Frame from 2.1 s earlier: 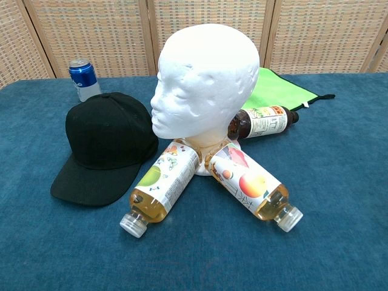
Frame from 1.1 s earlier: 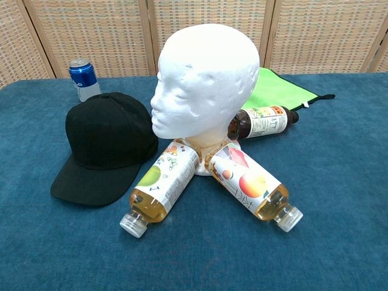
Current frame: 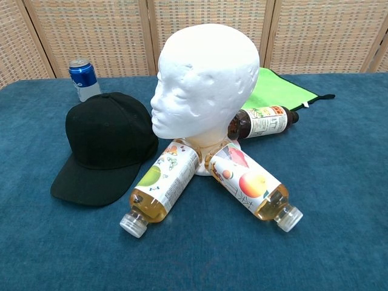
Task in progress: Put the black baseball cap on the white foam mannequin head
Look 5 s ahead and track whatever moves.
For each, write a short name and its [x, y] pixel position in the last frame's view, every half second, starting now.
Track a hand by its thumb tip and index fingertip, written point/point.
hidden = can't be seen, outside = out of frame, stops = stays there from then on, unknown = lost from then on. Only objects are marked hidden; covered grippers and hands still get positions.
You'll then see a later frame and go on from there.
black baseball cap: [106, 147] [106, 147] [106, 147] [106, 147] [107, 147] [110, 142] [115, 133] [104, 99] [97, 3] hidden [221, 0]
five-fingered robot hand: outside [17, 190]/[46, 124] [44, 204]/[74, 151] [59, 207]/[88, 163] [68, 201]/[89, 171] [77, 188]/[89, 167] [83, 172]/[93, 156] [65, 124]/[77, 115] [39, 2]/[58, 0] outside outside

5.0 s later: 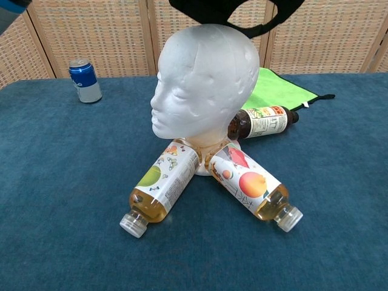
black baseball cap: [221, 0] [212, 3] [200, 19] [192, 27] [198, 30] [202, 40] [192, 45] [187, 49] [195, 58] stops
five-fingered robot hand: outside [153, 3]/[170, 0] [142, 30]/[159, 18] [132, 36]/[148, 28] [138, 29]/[156, 23] [140, 38]/[160, 34] [126, 41]/[144, 37] [111, 43]/[126, 34] [98, 51]/[124, 24] [90, 53]/[129, 0] [80, 98]/[129, 32]

